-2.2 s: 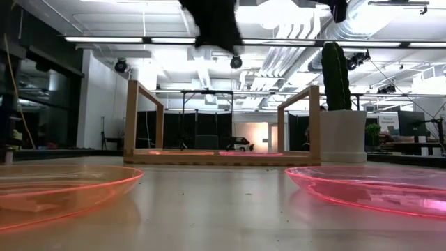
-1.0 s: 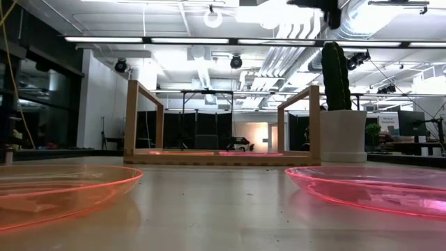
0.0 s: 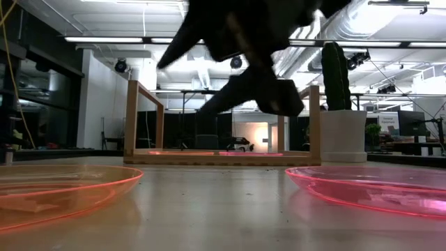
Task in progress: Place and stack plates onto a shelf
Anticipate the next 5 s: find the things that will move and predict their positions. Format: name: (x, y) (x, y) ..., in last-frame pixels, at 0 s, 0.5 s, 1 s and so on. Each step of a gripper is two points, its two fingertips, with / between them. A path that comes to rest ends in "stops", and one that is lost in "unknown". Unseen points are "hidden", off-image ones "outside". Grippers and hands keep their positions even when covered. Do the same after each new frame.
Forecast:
translucent orange plate: (38, 194) (38, 194) (38, 194) (89, 216) (110, 222) (118, 223) (118, 223) (118, 222) (116, 202) (132, 127) (203, 82)
translucent pink plate: (394, 190) (394, 190) (394, 190) (394, 190) (394, 190) (394, 190) (394, 190) (393, 187) (390, 180) (383, 185) (383, 185)
robot's right gripper: (163, 75)/(196, 118) (117, 147)/(162, 182) (129, 188)/(157, 206) (171, 169)/(172, 169) (263, 106)/(263, 106) (232, 66)/(244, 95) (210, 166)/(239, 196) (221, 200)/(243, 222) (235, 215)/(236, 215) (200, 86)/(200, 86) (268, 62)/(268, 62)

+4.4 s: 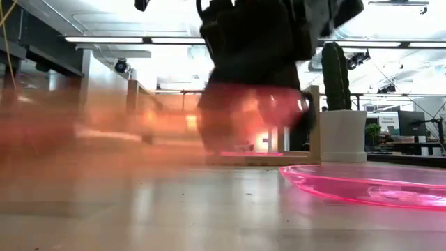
translucent orange plate: (118, 136) (189, 91) (210, 75) (203, 99) (199, 118) (188, 130) (183, 148) (183, 152) stops
robot's left gripper: outside outside outside outside outside outside outside outside outside outside (207, 19)/(210, 1)
robot's right gripper: (207, 111)/(207, 111) (260, 67)/(260, 67) (253, 75)/(253, 75) (235, 99)/(235, 99) (223, 114)/(223, 114) (216, 128)/(216, 128) (209, 124)/(214, 128) (204, 90)/(216, 103) (261, 51)/(269, 68) (275, 10)/(278, 34) (274, 14)/(278, 37)

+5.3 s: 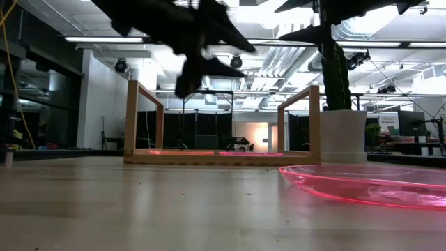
translucent pink plate: (383, 185) (383, 185) (384, 185) (382, 177) (350, 138) (251, 117) (240, 121) (249, 133) (248, 143) (249, 150) (251, 153)
robot's left gripper: (247, 76)/(255, 54) (286, 156)/(307, 136) (283, 170)/(305, 156) (295, 183)/(311, 172) (288, 126)/(288, 126) (218, 95)/(218, 95) (218, 98)/(218, 98) (222, 129)/(222, 129) (220, 132)/(220, 132) (223, 127)/(232, 122) (228, 55)/(236, 43)
robot's right gripper: (274, 15)/(279, 38) (275, 19)/(280, 42) (276, 15)/(279, 38) (275, 14)/(279, 38) (276, 15)/(279, 38) (276, 9)/(279, 32) (274, 4)/(278, 27) stops

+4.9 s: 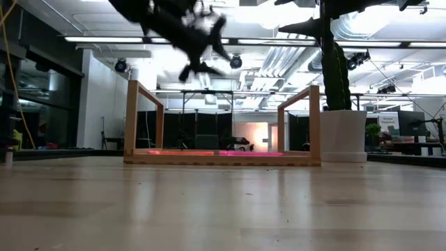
translucent orange plate: hidden hidden hidden hidden hidden hidden hidden hidden (1, 125) (77, 107) (202, 75)
robot's left gripper: (226, 77)/(234, 66) outside outside outside (166, 19)/outside outside (3, 164)/outside outside outside (82, 67)/(82, 67) (206, 58)/(206, 58)
robot's right gripper: (274, 6)/(278, 29) (274, 5)/(278, 28) outside/(277, 16) outside/(277, 12) outside/(276, 11) outside/(273, 18) outside/(272, 21) stops

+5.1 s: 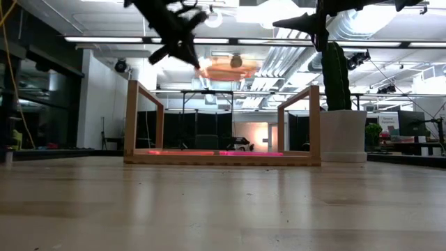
translucent orange plate: (227, 69) (198, 113) (204, 107) (212, 70) (217, 47) (217, 43) (221, 43) (225, 44) (198, 53) (192, 123) (186, 137)
robot's left gripper: (200, 66)/(200, 66) (171, 105)/(171, 105) (176, 101)/(176, 101) (186, 57)/(186, 57) (189, 53)/(189, 53) (190, 52)/(190, 52) (192, 50)/(194, 47) (175, 30)/(181, 19) outside outside outside
robot's right gripper: outside/(272, 23) outside/(272, 23) (269, 7)/(274, 30) (251, 25)/(262, 40) (230, 40)/(241, 52) (235, 45)/(236, 45) (239, 41)/(240, 42) (246, 40)/(247, 41) (223, 59)/(223, 59) (218, 117)/(218, 117) (211, 131)/(211, 131)

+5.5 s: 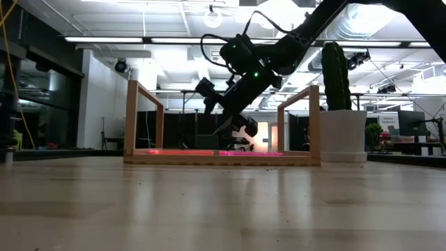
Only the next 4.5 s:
translucent pink plate: hidden hidden hidden hidden hidden hidden hidden hidden (317, 107) (255, 79)
robot's left gripper: outside outside (166, 2)/outside stops
robot's right gripper: (202, 123)/(213, 133) (207, 54)/(217, 69) (271, 27)/(280, 43) (414, 61)/(421, 88) outside outside outside outside (326, 91)/(326, 91) (279, 67)/(279, 67)

